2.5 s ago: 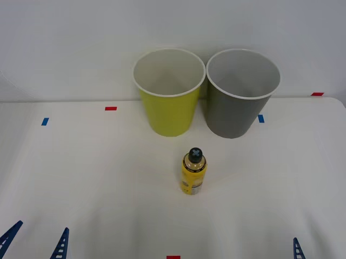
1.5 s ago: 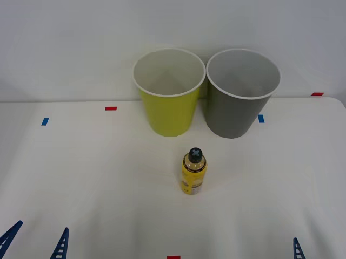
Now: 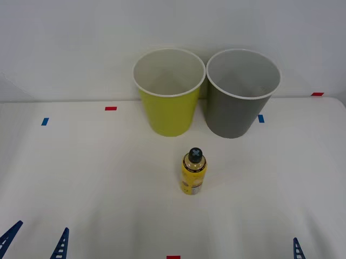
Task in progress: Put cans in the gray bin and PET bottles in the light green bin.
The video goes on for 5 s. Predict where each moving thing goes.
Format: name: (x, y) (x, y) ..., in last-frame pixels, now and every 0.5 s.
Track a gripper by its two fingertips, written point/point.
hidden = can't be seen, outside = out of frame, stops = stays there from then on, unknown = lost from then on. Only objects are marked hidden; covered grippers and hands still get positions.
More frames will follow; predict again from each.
robot's left gripper: (65, 230)/(22, 224) (65, 230)/(22, 224) (79, 239)/(40, 227) (107, 234)/(73, 213) (132, 217)/(101, 193) (155, 213)/(126, 186) (161, 211)/(133, 183) (172, 207)/(144, 178) (191, 197)/(164, 169) (206, 188)/(179, 161) (217, 179)/(190, 154)

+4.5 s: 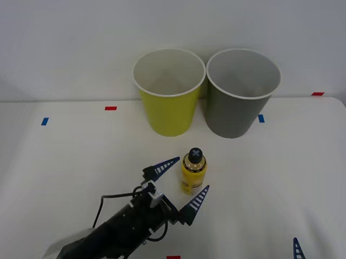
yellow PET bottle with black cap: (194, 172) (193, 172) (193, 172) (193, 172) (193, 170) (190, 166) (173, 152) (158, 138) (121, 100) (105, 52) (127, 18)
robot's left gripper: (207, 187)/(179, 160) (218, 178)/(190, 153) (220, 172)/(194, 148) (210, 163)/(201, 155) (210, 163)/(201, 156) (205, 161)/(198, 153) (189, 148)/(182, 140) (177, 134)/(169, 128) (142, 97)/(132, 90) (127, 38)/(115, 32) (149, 4)/outside

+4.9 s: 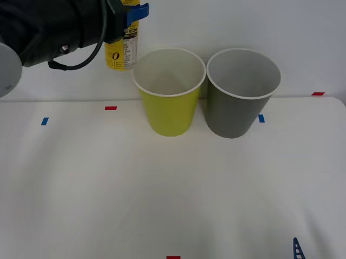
yellow PET bottle with black cap: (122, 18) (155, 16) (172, 16) (178, 18) (174, 41) (167, 80) (170, 87) (173, 95) (173, 98) stops
robot's left gripper: (145, 6)/(133, 1) outside outside outside (204, 3)/outside outside outside (146, 69)/(107, 52) (122, 110)/(82, 100) (101, 143)/(63, 135) (96, 175)/(59, 165)

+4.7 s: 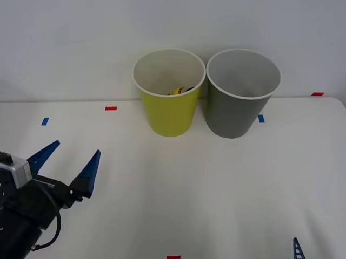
robot's left gripper: (96, 154)/(59, 145) (94, 186)/(57, 175) (75, 212)/(32, 201) (64, 226)/(18, 220) (70, 232)/(23, 225) stops

